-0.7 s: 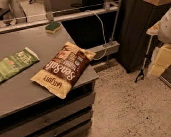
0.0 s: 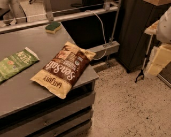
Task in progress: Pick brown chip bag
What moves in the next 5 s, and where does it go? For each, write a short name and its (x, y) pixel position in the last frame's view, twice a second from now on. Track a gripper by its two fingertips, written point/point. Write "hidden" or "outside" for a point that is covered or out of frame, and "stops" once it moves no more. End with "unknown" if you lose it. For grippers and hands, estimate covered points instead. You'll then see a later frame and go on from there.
brown chip bag: (63, 69) (63, 69) (63, 69) (63, 69) (63, 69) (62, 68) (62, 67) (64, 65) (67, 61) (70, 55) (74, 47)
robot gripper: (145, 32)/(146, 76) (125, 31)/(129, 71) (105, 31)/(112, 66) (88, 32)/(96, 63) (81, 38)/(87, 64) (77, 46)/(81, 63) (78, 50)/(79, 56) (80, 49)/(81, 51) (83, 43)/(84, 45) (84, 35)/(85, 37) (84, 25)/(85, 27)

